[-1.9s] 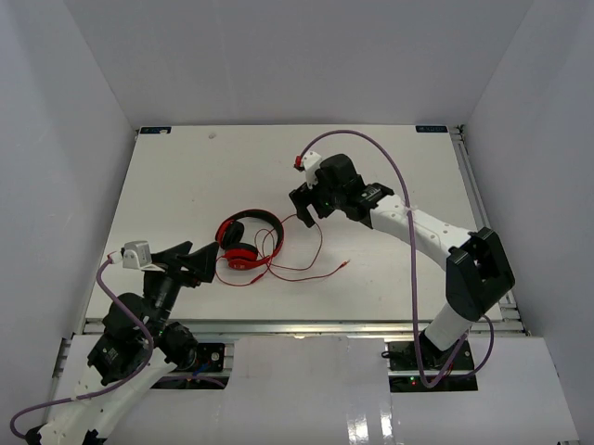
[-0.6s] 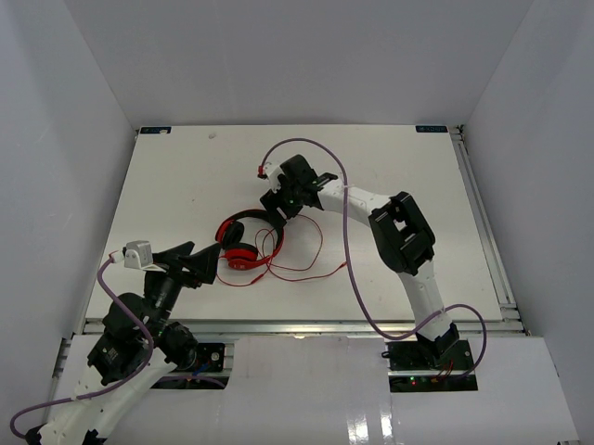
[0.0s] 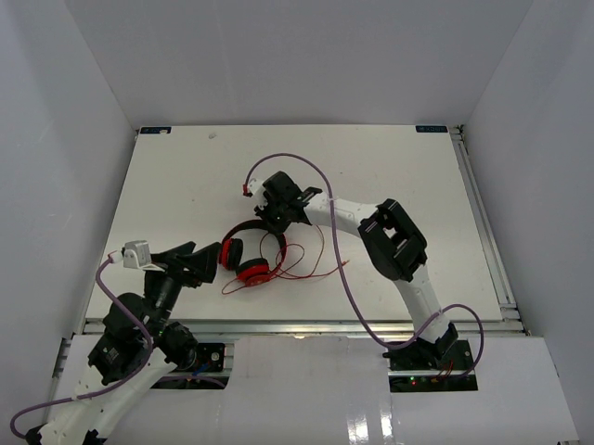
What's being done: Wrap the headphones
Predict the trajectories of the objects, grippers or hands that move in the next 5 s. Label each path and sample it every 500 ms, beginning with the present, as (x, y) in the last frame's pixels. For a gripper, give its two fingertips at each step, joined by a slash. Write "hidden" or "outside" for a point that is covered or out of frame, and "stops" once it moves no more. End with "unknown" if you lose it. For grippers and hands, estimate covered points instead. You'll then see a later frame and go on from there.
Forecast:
red and black headphones: (252, 252) (325, 147) (367, 177) (363, 178) (369, 152) (371, 155) (368, 156) (366, 154) (367, 144) (370, 139) (368, 200)
red headphone cable: (286, 260) (301, 235) (315, 250) (311, 250) (307, 243) (307, 247) (307, 245) (307, 243) (306, 241) (306, 239) (301, 252)
robot's left gripper: (194, 241)/(218, 241) (248, 234)/(273, 244) (275, 220)/(297, 240) (296, 228)/(313, 249) (325, 237)/(338, 254) (286, 195)/(310, 210) (285, 221)/(306, 242) (316, 238)/(329, 263) (334, 251)/(340, 265) (332, 276)/(335, 280) (307, 251)/(307, 251)
robot's right gripper: (270, 228)/(271, 227) (359, 128)/(362, 127) (401, 161)/(403, 160) (392, 153)/(394, 152) (398, 126)/(400, 125) (401, 126)/(403, 124) (397, 129)/(399, 128) (394, 129)/(396, 128) (395, 124)/(397, 123) (397, 113)/(399, 112) (383, 156)/(384, 154)

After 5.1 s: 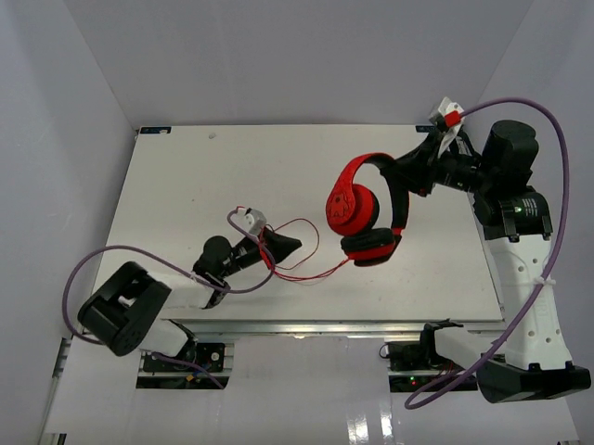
red and black headphones: (368, 210) (378, 237) (381, 265) (363, 281) (365, 269) (363, 267) (358, 261) (354, 247) (347, 222) (336, 188) (314, 172)
red headphone cable: (300, 254) (301, 247) (295, 242) (294, 240) (293, 238) (292, 237) (294, 234) (294, 227) (294, 224) (295, 226) (301, 235)
robot's left gripper: (302, 243)/(302, 243) (288, 216)/(288, 216) (280, 219)/(280, 219) (288, 206)/(288, 206) (285, 204)/(285, 204) (286, 203)/(286, 203) (291, 196)/(291, 196) (295, 188)/(295, 188) (302, 181)/(302, 181) (312, 191)/(312, 191) (335, 217)/(335, 217)
robot's right gripper: (381, 168)/(382, 166) (392, 192)/(393, 189) (390, 217)/(391, 215) (359, 238)/(359, 236) (365, 223)/(366, 221) (361, 222)/(361, 220) (358, 223)/(358, 220) (363, 202)/(364, 200) (363, 188)/(364, 186) (369, 167)/(371, 165) (347, 162)/(349, 161)

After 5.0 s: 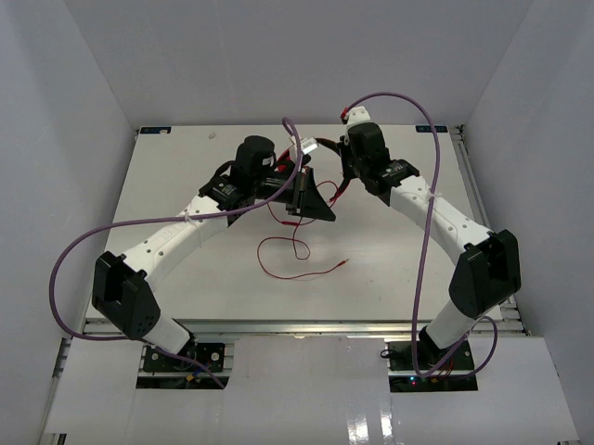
red and black headphones: (314, 172) (326, 156) (343, 176) (358, 205) (363, 243) (360, 247) (357, 250) (341, 211) (339, 172) (350, 128) (359, 144)
red headphone cable: (301, 235) (302, 236) (302, 244) (302, 247) (303, 236) (304, 228) (300, 225) (296, 227) (299, 218) (312, 199) (328, 205)
robot's left gripper: (335, 217)/(335, 217) (343, 235)/(343, 235) (342, 266)/(342, 266) (297, 232)/(297, 232) (310, 193)/(310, 193) (310, 165)/(310, 165) (284, 168)/(284, 168) (282, 202)/(282, 202) (313, 215)/(315, 217) (324, 246)/(325, 248) (347, 269)/(347, 269)
robot's right gripper: (347, 162)/(349, 161) (358, 157)/(360, 158) (371, 150)/(373, 150) (385, 176)/(386, 174) (369, 203)/(369, 201) (363, 206)/(364, 204) (357, 207)/(357, 205) (352, 179)/(353, 177) (350, 148)/(351, 147) (377, 129)/(379, 129) (400, 149)/(402, 149)

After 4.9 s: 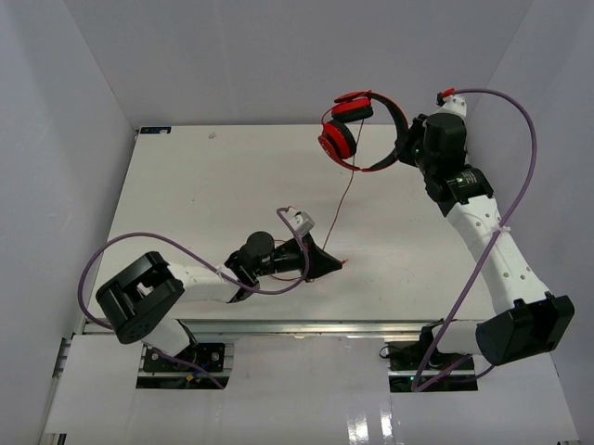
red and black headphones: (362, 132) (352, 177) (340, 227) (342, 249) (346, 234) (344, 184) (346, 165) (346, 157) (349, 152) (353, 149) (350, 175)
red headphone cable: (329, 198) (325, 224) (316, 248) (316, 251) (319, 238) (336, 203) (345, 188) (346, 182) (345, 181) (345, 182) (338, 199)
robot's left gripper: (342, 264)/(342, 264) (355, 265)/(355, 265) (333, 222)/(333, 222) (300, 211)/(300, 212) (281, 226)/(284, 228) (318, 243)/(324, 249) (310, 222)/(325, 238) (347, 202)/(364, 224) (370, 198)/(370, 198) (347, 249)/(347, 249) (347, 243)/(347, 243)
robot's right gripper: (399, 140)/(401, 141) (391, 178)/(393, 179) (365, 199)/(366, 198) (353, 214)/(354, 212) (352, 201)/(353, 200) (360, 169)/(361, 169) (362, 151)/(363, 150) (363, 146)/(364, 146) (363, 146)/(364, 146) (378, 139)/(379, 139) (374, 160)/(375, 160)

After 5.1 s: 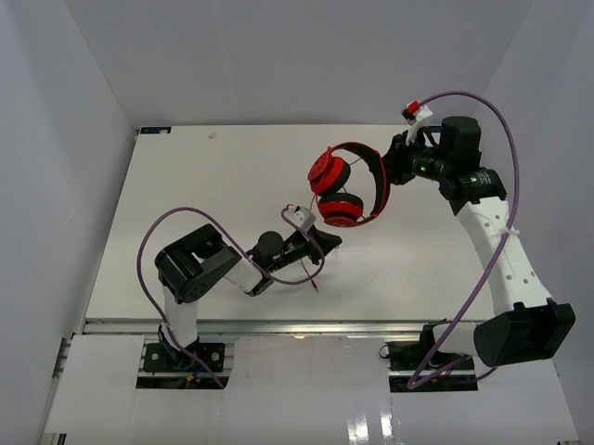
red and black headphones: (349, 184) (367, 254) (367, 247) (366, 245) (368, 229) (378, 191) (383, 159) (382, 172) (379, 198) (373, 206) (366, 211)
red headphone cable: (335, 204) (335, 212) (328, 215) (320, 214) (321, 212) (335, 202) (358, 180) (362, 194) (360, 218) (347, 232) (347, 233)
robot's left gripper: (341, 238)/(341, 238) (312, 180)/(312, 180) (290, 189)/(290, 189) (270, 184)/(270, 184) (264, 196)/(264, 196) (281, 230)/(281, 230) (341, 243)/(341, 243) (381, 275)/(381, 275) (384, 274)/(384, 274) (376, 241)/(376, 241) (380, 244)/(380, 244)
robot's right gripper: (370, 167)/(371, 166) (376, 217)/(377, 216) (383, 214)/(384, 212) (383, 213)/(384, 212) (388, 202)/(389, 201) (401, 176)/(403, 176) (407, 152)/(409, 152) (421, 174)/(423, 175) (415, 191)/(418, 191) (410, 191)/(412, 191) (406, 194)/(408, 193)

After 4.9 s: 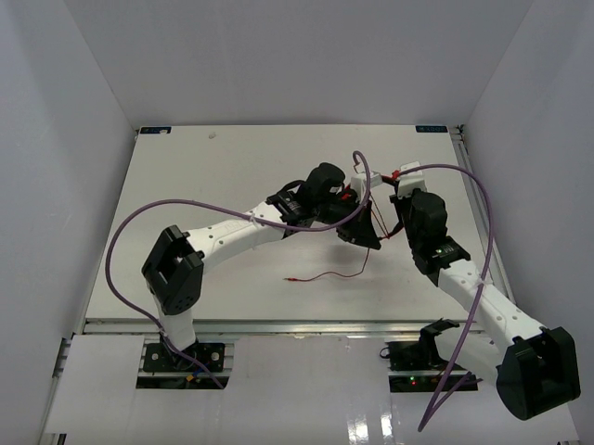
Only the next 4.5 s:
red and black headphones: (367, 210) (362, 216) (359, 221) (351, 240) (349, 252) (354, 241) (355, 226) (349, 207) (348, 190) (345, 189)
red headphone cable: (348, 234) (343, 232) (346, 229) (341, 236) (330, 242) (329, 237) (331, 231) (336, 211) (339, 196) (336, 199)
robot's left gripper: (380, 245)/(380, 245) (365, 226)/(366, 226) (366, 204)/(367, 204) (352, 192)/(352, 192) (327, 196)/(327, 196) (319, 212)/(319, 212) (315, 219)/(315, 219) (318, 220)/(318, 219) (333, 231)/(333, 231) (344, 241)/(344, 241)
robot's right gripper: (408, 194)/(410, 193) (400, 198)/(402, 198) (396, 207)/(398, 206) (379, 209)/(381, 208) (363, 225)/(365, 224) (374, 213)/(375, 212) (379, 199)/(380, 198) (367, 190)/(369, 190) (368, 178)/(370, 178) (373, 178)/(375, 178)

